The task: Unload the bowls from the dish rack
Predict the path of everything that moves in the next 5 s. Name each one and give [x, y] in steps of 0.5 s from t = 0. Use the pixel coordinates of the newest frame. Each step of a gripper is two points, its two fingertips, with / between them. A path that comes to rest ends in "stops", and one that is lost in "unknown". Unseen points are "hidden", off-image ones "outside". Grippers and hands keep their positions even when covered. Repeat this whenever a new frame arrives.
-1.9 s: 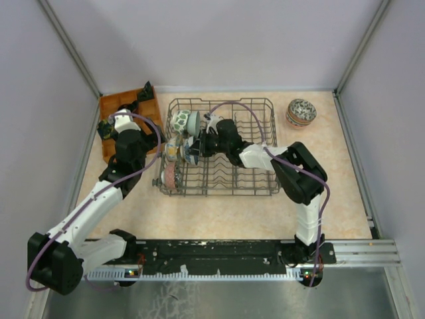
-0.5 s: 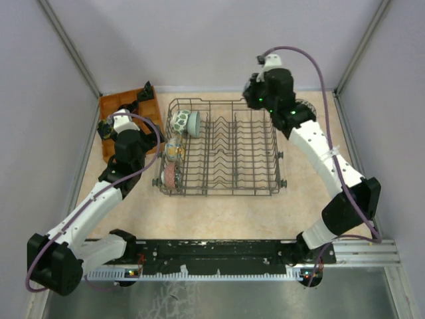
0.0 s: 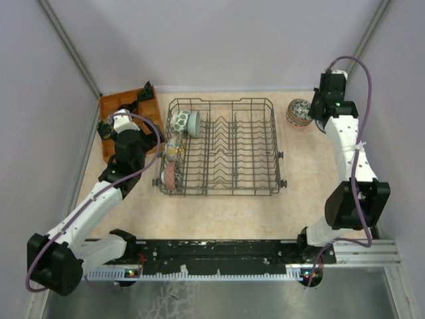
blue and white bowl: [325, 121] [327, 143] [330, 141] [332, 138] stops
robot's right gripper: [316, 114]/[316, 114] [316, 138]/[316, 138] [322, 141]/[322, 141] [322, 136]/[322, 136] [320, 135]/[324, 136] [317, 134]/[329, 137] [299, 106]/[316, 109] [213, 140]/[227, 137] [183, 165]/[195, 161] [174, 177]/[183, 174] [165, 177]/[172, 175]

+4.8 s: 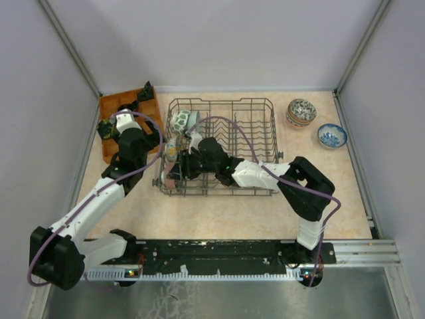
pink bowl with patterned interior: [171, 176] [171, 176] [171, 175] [173, 176] [171, 169] [170, 159] [228, 107] hidden [334, 114] [335, 120] [334, 126]
robot's left gripper: [137, 137]/[158, 128] [122, 139]/[142, 127] [121, 140]/[141, 127] [121, 140]/[141, 127] [122, 141]/[141, 128] [121, 141]/[141, 128] [121, 141]/[140, 128] [123, 140]/[142, 128] [127, 136]/[146, 124] [129, 129]/[148, 117] [129, 128]/[148, 116]
robot's right gripper: [167, 176]/[175, 173] [166, 178]/[170, 177] [168, 179]/[168, 179] [171, 180]/[171, 180] [167, 173]/[167, 172] [165, 165]/[165, 165] [217, 112]/[218, 112] [299, 85]/[299, 85] [319, 113]/[320, 113] [325, 124]/[326, 124] [323, 128]/[324, 128]

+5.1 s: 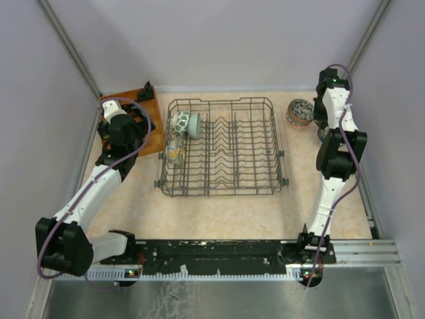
robot's right gripper: [323, 129]/[323, 129] [323, 132]/[323, 132] [322, 134]/[323, 134] [321, 135]/[324, 135] [318, 132]/[328, 133] [301, 107]/[319, 108] [211, 133]/[225, 130] [179, 149]/[190, 145] [172, 151]/[181, 148] [171, 153]/[177, 151] [169, 153]/[172, 152]

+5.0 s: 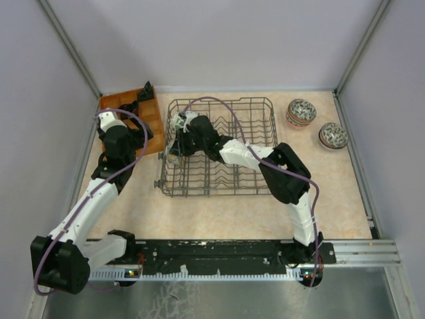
yellow floral bowl: [175, 152] [175, 150] [173, 149] [170, 141] [200, 109] hidden [330, 110] [336, 122] [335, 129] [335, 133] [335, 134]
robot's left gripper: [127, 136]/[146, 124] [126, 136]/[146, 124] [125, 136]/[145, 124] [124, 136]/[144, 124] [121, 134]/[140, 122] [129, 132]/[149, 120] [133, 125]/[152, 114] [136, 123]/[155, 112] stops
robot's right gripper: [169, 152]/[172, 152] [171, 154]/[171, 154] [170, 152]/[170, 152] [166, 144]/[167, 144] [187, 121]/[188, 120] [300, 70]/[301, 70] [317, 106]/[318, 106] [328, 119]/[328, 119] [324, 125]/[325, 125] [323, 130]/[324, 130] [322, 131]/[326, 131]

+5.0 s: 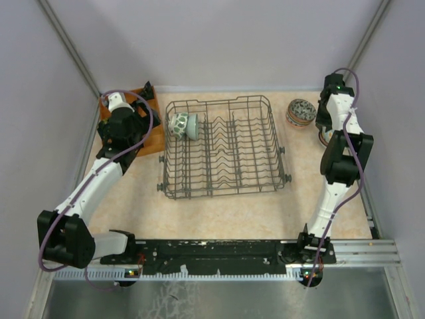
robot's left gripper: [136, 123]/[155, 112] [136, 124]/[156, 113] [134, 127]/[154, 116] [135, 131]/[155, 122] stops
robot's right gripper: [322, 131]/[326, 131] [321, 124]/[331, 126] [272, 98]/[287, 99] [209, 115]/[220, 114] [199, 121]/[207, 120] [192, 125]/[199, 125] [189, 125]/[193, 125] [187, 127]/[189, 127] [189, 128]/[189, 128] [190, 128]/[191, 129] [193, 126]/[194, 126]

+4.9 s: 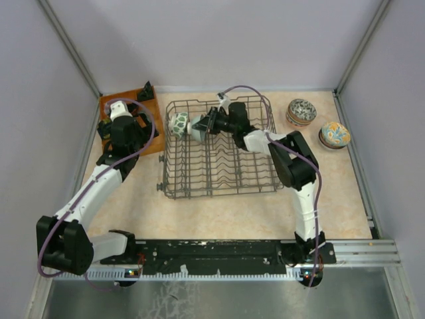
mint green bowl: [197, 128] [205, 110] [274, 78] [327, 114] [337, 132] stops
robot's left gripper: [132, 134]/[153, 124] [132, 134]/[153, 124] [133, 132]/[153, 122] [140, 127]/[159, 117] [141, 126]/[161, 116] [143, 125]/[162, 115] [143, 124]/[162, 115] [143, 124]/[163, 115] [143, 125]/[162, 116] [135, 130]/[155, 121] [133, 130]/[153, 120]
robot's right gripper: [193, 127]/[193, 127] [198, 111]/[198, 111] [258, 66]/[259, 66] [320, 110]/[321, 110] [329, 125]/[330, 125] [328, 130]/[329, 130] [326, 128]/[331, 129] [328, 119]/[337, 121] [264, 94]/[280, 95] [205, 116]/[214, 117] [187, 117]/[194, 120]

